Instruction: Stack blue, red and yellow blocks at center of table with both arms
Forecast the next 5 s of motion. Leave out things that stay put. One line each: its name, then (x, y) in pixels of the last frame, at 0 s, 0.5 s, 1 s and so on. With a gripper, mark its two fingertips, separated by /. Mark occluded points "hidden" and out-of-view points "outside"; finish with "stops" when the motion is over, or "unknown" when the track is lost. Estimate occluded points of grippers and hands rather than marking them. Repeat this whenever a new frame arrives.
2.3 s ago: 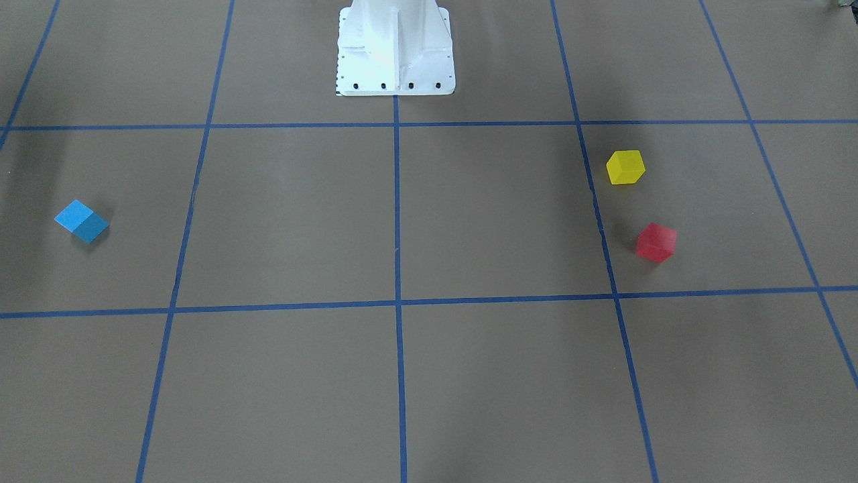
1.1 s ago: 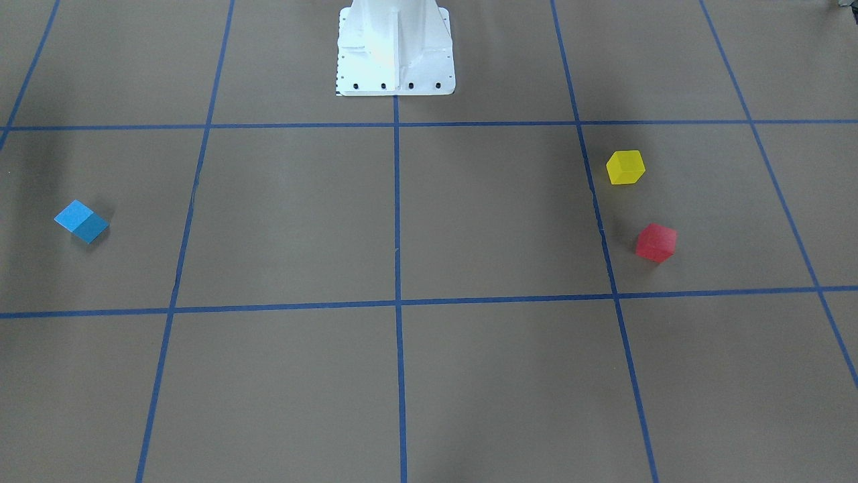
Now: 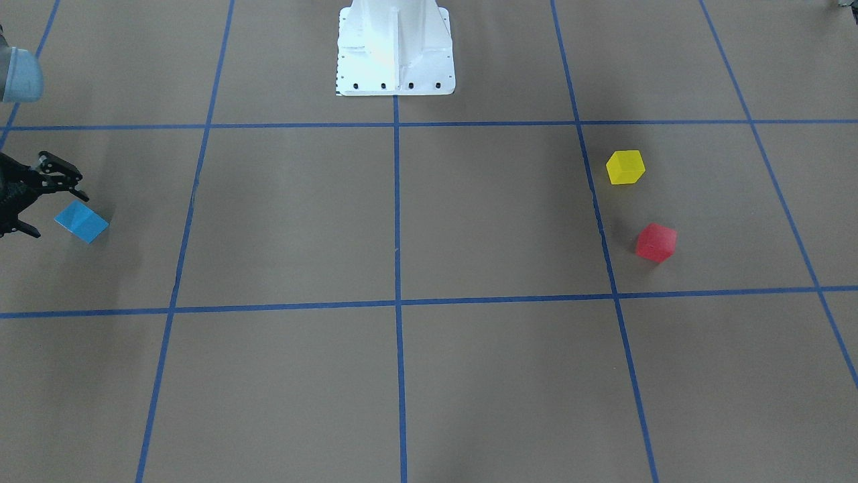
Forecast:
blue block: (82, 221) (82, 221) (82, 221) (83, 222) (92, 228) (100, 234) (238, 238) (348, 242) (372, 247) (397, 252) (400, 252)
robot's right gripper: (84, 202)/(39, 235) (93, 206)/(49, 237) (96, 210)/(52, 240) (106, 212)/(67, 240) (100, 222)/(74, 241) (127, 229)/(94, 248) (276, 226)/(241, 234) (384, 257)/(353, 253) (405, 260)/(375, 256) (412, 258)/(383, 255) (420, 256)/(380, 253)

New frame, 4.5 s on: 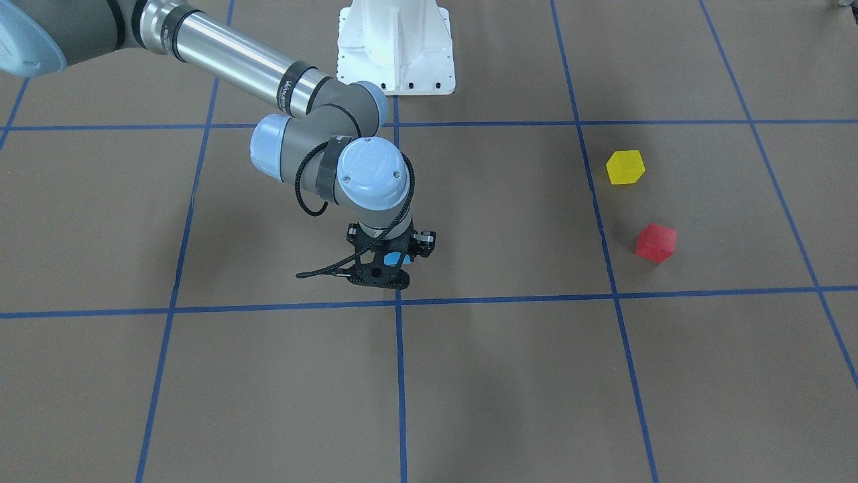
red block: (656, 243) (656, 243) (656, 243) (656, 243) (656, 243) (656, 243) (656, 243) (656, 243) (656, 243) (617, 233) (570, 220)
robot's left gripper: outside outside outside (837, 168)/(779, 159) (741, 196)/(688, 182) (699, 223)/(651, 208) (689, 241)/(642, 226) (690, 251)/(643, 237) (676, 251)/(639, 240) (661, 240)/(633, 232) (600, 223)/(567, 216)
robot's right gripper: (412, 258)/(383, 255) (420, 256)/(380, 253) (423, 258)/(373, 256) (344, 268)/(289, 269) (213, 273)/(155, 281) (189, 272)/(132, 281) (190, 273)/(132, 281) (189, 272)/(131, 280) (183, 270)/(125, 278) (153, 274)/(94, 282) (19, 279)/outside

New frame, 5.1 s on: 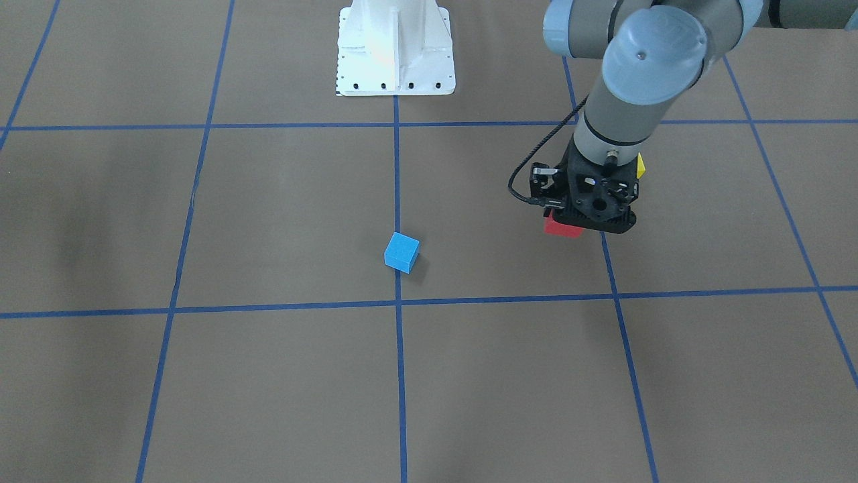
red block: (564, 219) (515, 222) (465, 224) (423, 227) (413, 232) (405, 235) stops
robot's left gripper: (589, 220)/(555, 214) (496, 207)/(462, 203) (447, 226)/(415, 220) (434, 232)/(403, 224) (421, 238)/(392, 228) (417, 242)/(388, 232) (418, 251)/(390, 241) (417, 252)/(389, 242) (415, 249)/(387, 239) (423, 249)/(377, 232) (450, 215)/(396, 198)
robot's right gripper: (1, 278)/outside outside outside outside stops

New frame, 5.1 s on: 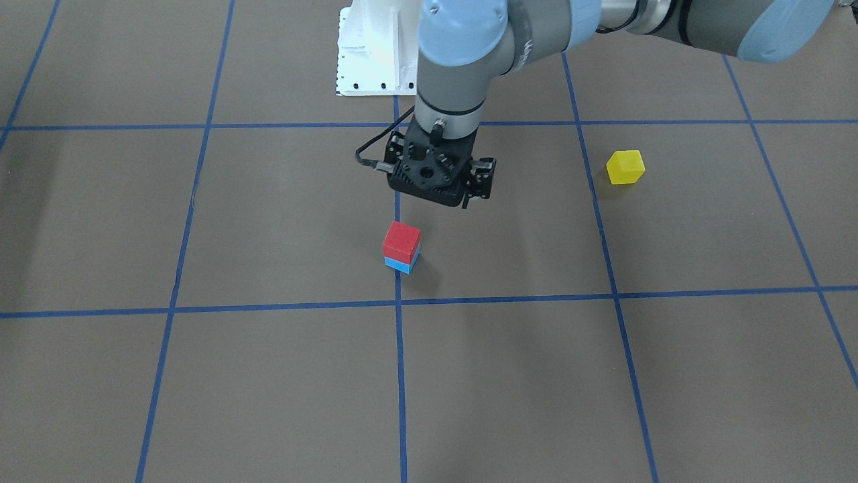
yellow block: (625, 166) (625, 166) (625, 166) (625, 166) (625, 166) (625, 166) (625, 166) (620, 163) (612, 155) (568, 156) (470, 181)
robot's left gripper: (462, 205)/(407, 188) (634, 160)/(581, 152) (674, 162)/(628, 166) (649, 160)/(606, 166) (660, 160)/(616, 163) (653, 166)/(609, 168) (646, 171)/(604, 172) (637, 169)/(600, 169) (623, 156)/(599, 155) (568, 155)/(540, 152) (475, 179)/(444, 172)

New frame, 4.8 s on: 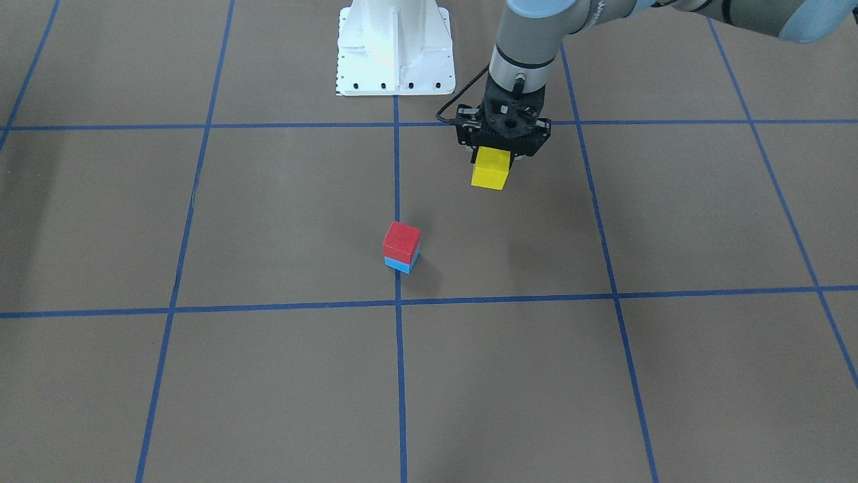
yellow block: (491, 168) (443, 199) (409, 222) stops
robot's left gripper: (513, 165)/(482, 160) (449, 196)/(418, 187) (425, 222)/(395, 212) (423, 229)/(393, 220) (421, 227)/(392, 218) (419, 226)/(391, 217) (421, 229)/(385, 217) (423, 228)/(373, 211) (491, 211)/(432, 194) (732, 208)/(670, 195) outside

